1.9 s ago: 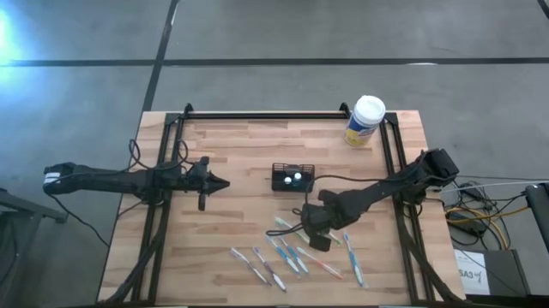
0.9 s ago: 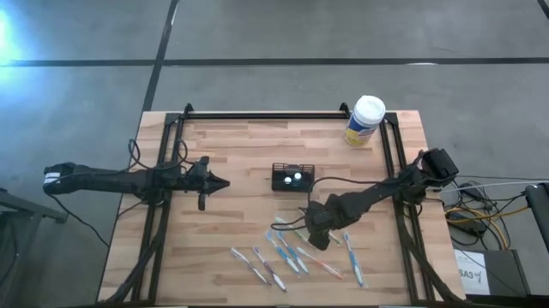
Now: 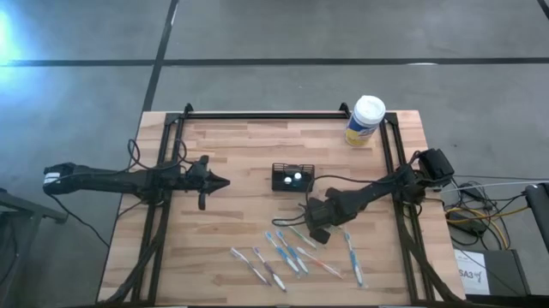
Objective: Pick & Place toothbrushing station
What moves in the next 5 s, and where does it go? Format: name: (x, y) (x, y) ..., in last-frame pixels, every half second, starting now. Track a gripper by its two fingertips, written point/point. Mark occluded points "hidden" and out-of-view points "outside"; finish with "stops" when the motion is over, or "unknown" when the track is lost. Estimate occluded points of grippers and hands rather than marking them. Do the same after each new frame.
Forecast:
green and white toothbrush: (324, 219) (303, 225) (311, 213) (331, 194) (334, 183) (333, 172) (329, 164) (318, 152) (311, 156) (306, 159) (306, 161)
robot's right gripper: (318, 217)/(318, 217) (302, 224)/(302, 224) (306, 208)/(306, 208) (329, 193)/(329, 193) (333, 185)/(333, 185) (331, 173)/(331, 173) (326, 165)/(326, 165) (316, 153)/(316, 152) (306, 154)/(306, 154) (304, 160)/(304, 160) (304, 162)/(305, 161)

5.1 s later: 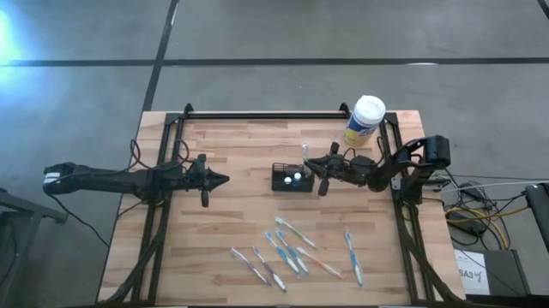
robot's right gripper: (304, 163)/(305, 160) (303, 167)/(305, 159) (303, 166)/(306, 157) (304, 161)/(309, 153) (298, 159)/(305, 150) (292, 156)/(298, 149) (295, 155)/(295, 155) (295, 155)/(295, 155) (307, 158)/(307, 158) (304, 161)/(305, 159) (300, 164)/(305, 155)

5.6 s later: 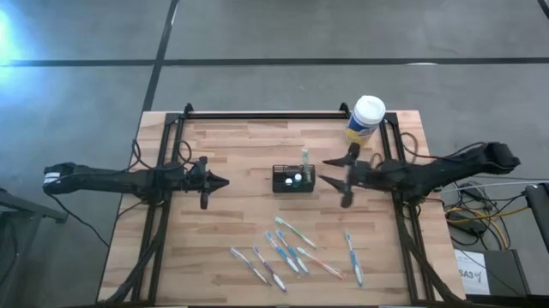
blue and white toothbrush: (353, 259) (353, 259) (353, 259) (353, 259) (353, 259) (353, 259) (353, 259) (355, 258) (354, 254) (342, 245) (331, 235)
robot's right gripper: (320, 176)/(323, 163) (336, 181)/(336, 172) (327, 184)/(327, 184) (342, 212)/(342, 212) (354, 237)/(354, 237) (353, 255)/(361, 245) (352, 258)/(363, 249) (350, 259)/(361, 251) (349, 259)/(359, 252) (350, 253)/(352, 252) (328, 234)/(328, 234)

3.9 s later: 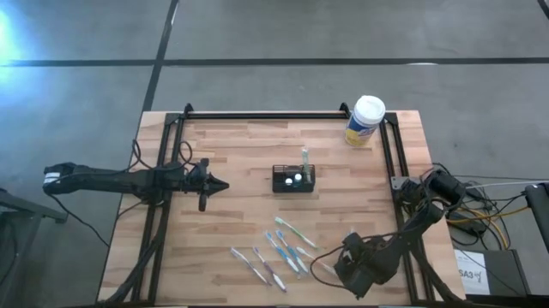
blue and white toothbrush: (356, 256) (345, 246) (333, 237) (317, 220) (300, 200) (284, 184) (275, 182) (275, 180) (276, 178) stops
robot's left gripper: (228, 185)/(228, 186) (228, 185)/(228, 186) (228, 185)/(228, 186) (228, 185)/(228, 186) (229, 182)/(229, 183) (234, 168)/(234, 169) (260, 157)/(261, 170) (270, 161)/(270, 176) (265, 158)/(265, 175) (265, 155)/(266, 173) (265, 152)/(266, 170)
robot's right gripper: (349, 260)/(359, 253) (351, 255)/(354, 252) (334, 240)/(334, 239) (305, 224)/(305, 223) (292, 183)/(292, 182) (279, 184)/(279, 183) (271, 177)/(271, 177) (271, 176)/(271, 175) (272, 172)/(272, 172) stops

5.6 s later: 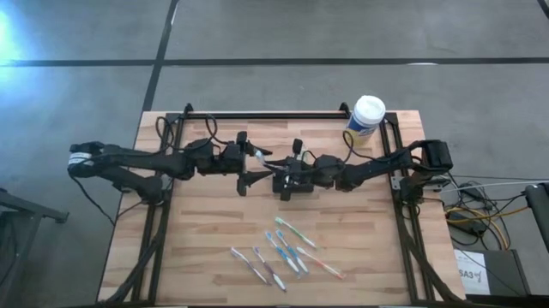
blue and white toothbrush: (270, 168) (272, 168) (272, 168) (273, 168) (274, 167) (277, 166) (280, 169) (280, 173) stops
robot's left gripper: (271, 152)/(272, 171) (270, 152)/(270, 170) (270, 162)/(270, 163) (262, 159)/(262, 160) (270, 159)/(270, 160) (279, 157)/(279, 158) (283, 164)/(283, 165) (283, 166)/(283, 172) (281, 158)/(280, 175) (242, 165)/(241, 180) (223, 174)/(223, 175)
robot's right gripper: (264, 163)/(265, 162) (267, 166)/(267, 165) (267, 166)/(267, 165) (284, 175)/(284, 170) (324, 182)/(324, 182) (332, 180)/(332, 180) (332, 180)/(332, 180) (332, 180)/(332, 180) (332, 180)/(332, 180) (330, 181)/(330, 181) (318, 183)/(318, 183)

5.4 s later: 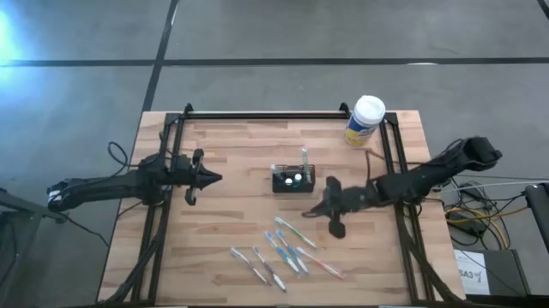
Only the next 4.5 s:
orange and white toothbrush: (320, 263) (320, 263) (320, 263) (319, 262) (319, 262) (319, 259) (325, 236) (326, 207) (321, 187) (316, 176)
robot's left gripper: (224, 178)/(223, 179) (223, 178)/(223, 178) (223, 180)/(223, 180) (222, 183)/(222, 184) (222, 188)/(221, 188) (221, 189)/(221, 190) (221, 189)/(221, 190) (223, 184)/(223, 184) (224, 175)/(224, 176) (224, 174)/(224, 175)
robot's right gripper: (311, 212)/(311, 212) (307, 234)/(307, 233) (313, 253)/(315, 246) (319, 269)/(323, 262) (313, 272)/(318, 264) (320, 263)/(321, 262) (320, 238)/(320, 238) (321, 210)/(321, 210) (323, 172)/(324, 171) (306, 172)/(306, 172)

